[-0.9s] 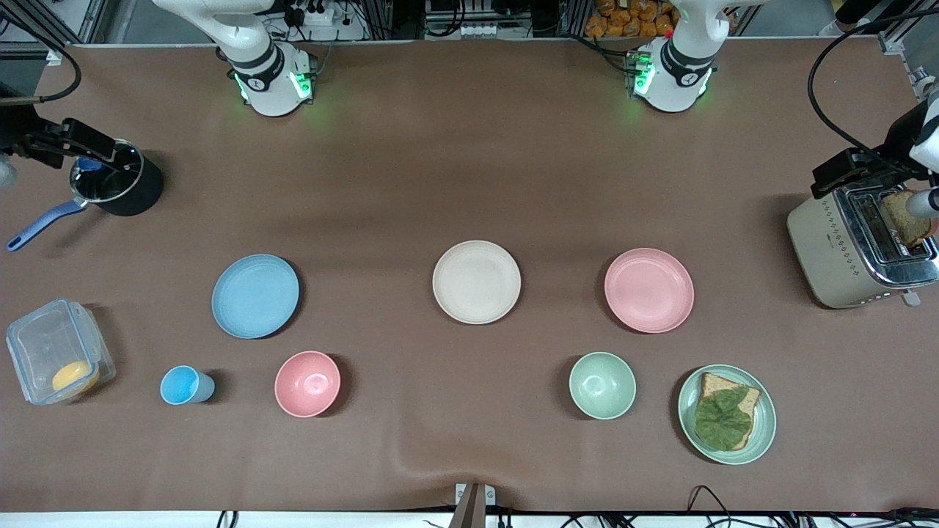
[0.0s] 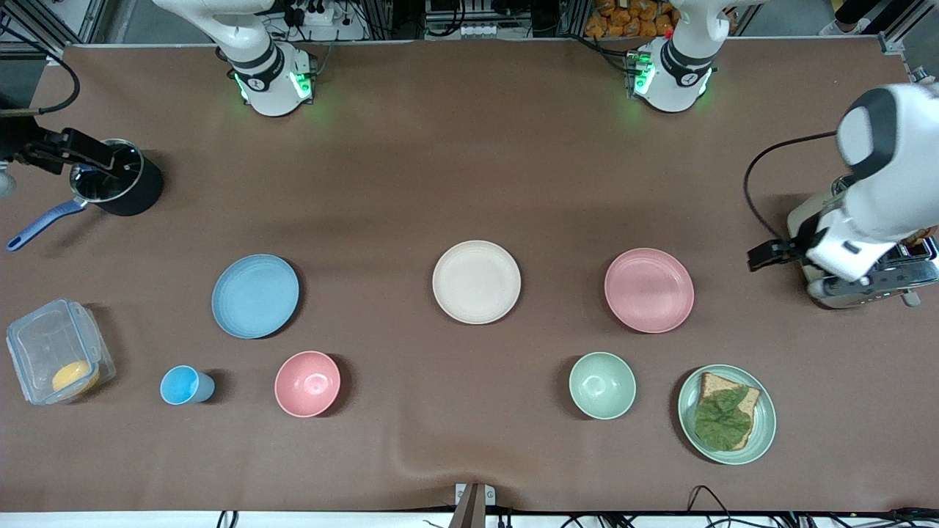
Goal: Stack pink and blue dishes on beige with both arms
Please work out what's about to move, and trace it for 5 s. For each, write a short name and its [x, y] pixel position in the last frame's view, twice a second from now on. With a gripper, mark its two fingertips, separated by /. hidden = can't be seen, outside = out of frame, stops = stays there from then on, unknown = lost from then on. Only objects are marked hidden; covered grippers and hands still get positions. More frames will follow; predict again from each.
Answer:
pink plate: [648, 290] [648, 290] [648, 290] [627, 291] [605, 291] [582, 292] [511, 268] [485, 271] [480, 276] stops
blue plate: [255, 296] [255, 296] [255, 296] [255, 296] [255, 296] [255, 296] [255, 296] [252, 295] [237, 286] [229, 277] [292, 271]
robot's left gripper: [752, 268]/[798, 262] [708, 276]/[748, 271] [682, 286]/[719, 282] [678, 286]/[702, 284] [680, 293]/[685, 293] [623, 282]/[625, 282] [547, 257]/[550, 256] [524, 260]/[526, 260] [518, 268]/[520, 267] [534, 293]/[562, 286] [708, 272]/[760, 257]
robot's right gripper: [65, 170]/[119, 173] [100, 208]/[149, 212] [132, 218]/[177, 222] [149, 236]/[190, 242] [181, 277]/[218, 284] [198, 283]/[232, 290] [210, 287]/[223, 290] [214, 286]/[215, 286] [193, 276]/[194, 276] [174, 266]/[175, 267] [244, 265]/[245, 265]

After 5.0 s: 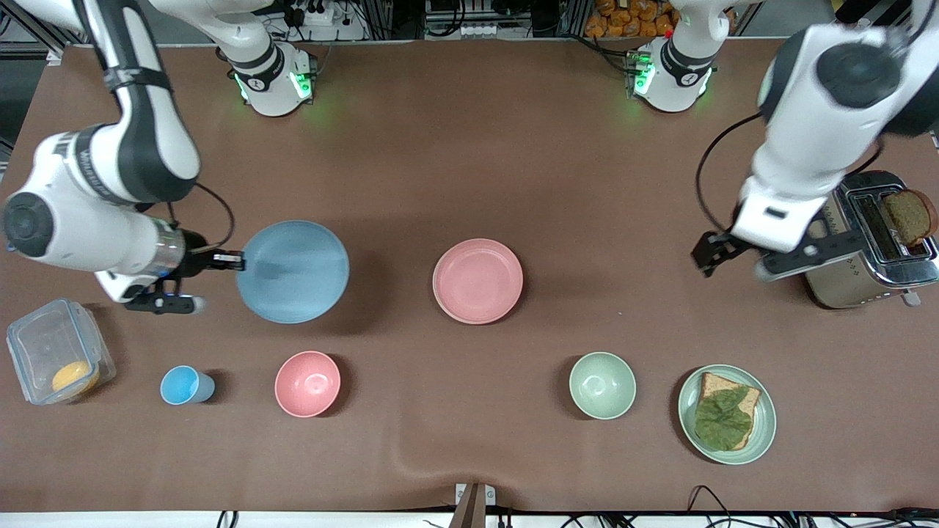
blue plate: [292, 271] [399, 260] [442, 265] [465, 275] [472, 277] stops
robot's left gripper: [708, 272]/[760, 257] [789, 236]/[846, 222] [803, 224]/[862, 210] [807, 212]/[864, 197] [817, 202]/[875, 187] [810, 208]/[868, 194] stops
robot's right gripper: [244, 265]/[245, 265] [356, 257]/[357, 257] [424, 252]/[425, 252] [421, 271]/[421, 271] [434, 271]/[435, 271] [425, 266]/[446, 266] [267, 265]/[302, 261] [130, 238]/[175, 232] [68, 197]/[124, 191] [67, 192]/[122, 194] [60, 184]/[116, 189]

